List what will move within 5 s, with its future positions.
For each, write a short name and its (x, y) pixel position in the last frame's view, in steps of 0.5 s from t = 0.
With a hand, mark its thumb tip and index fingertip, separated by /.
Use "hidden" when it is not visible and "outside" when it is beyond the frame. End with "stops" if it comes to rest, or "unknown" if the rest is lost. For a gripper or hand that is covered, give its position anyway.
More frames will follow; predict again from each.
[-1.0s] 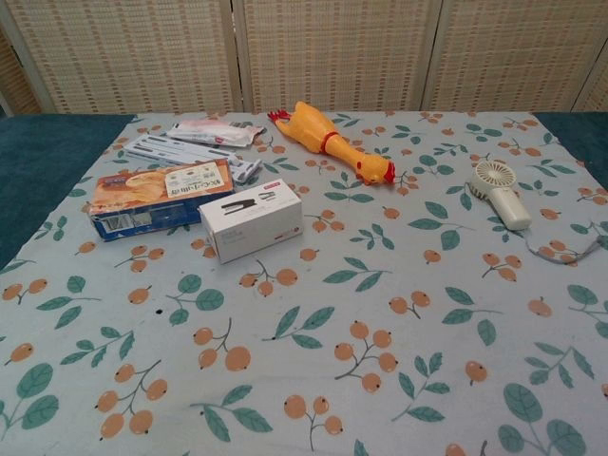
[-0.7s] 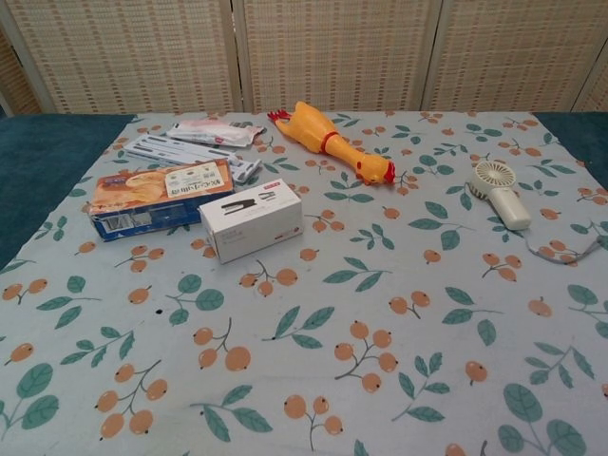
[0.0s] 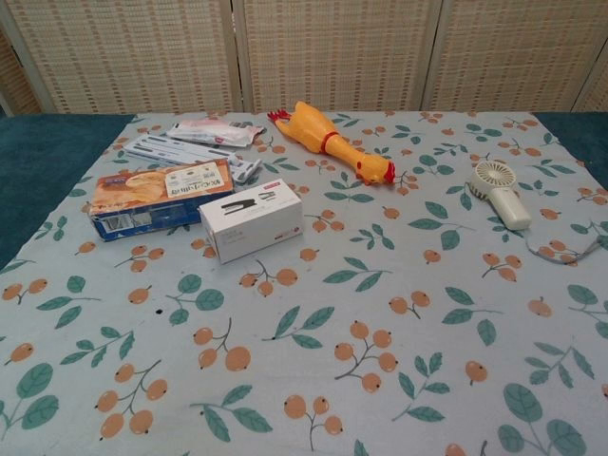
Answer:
robot hand: outside (606, 168)/(577, 158) (599, 179)/(555, 174) (570, 191)/(530, 187) (559, 200)/(522, 188) (546, 199)/(510, 187) (543, 197)/(508, 184) (543, 198)/(508, 186) (541, 202)/(506, 188) stops

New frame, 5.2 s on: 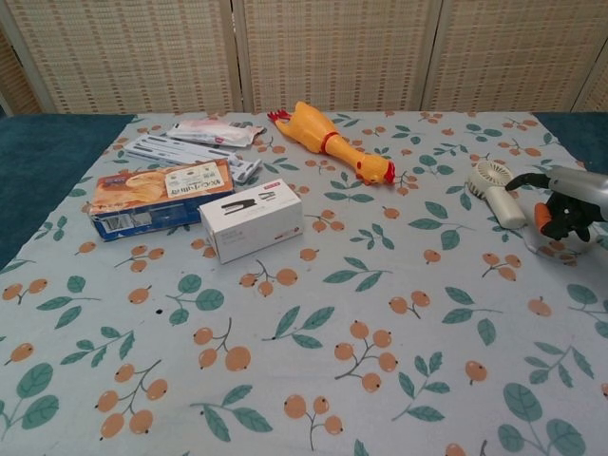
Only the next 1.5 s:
robot hand: (541, 205)/(506, 188) (546, 207)/(511, 189) (570, 201)/(527, 184) outside

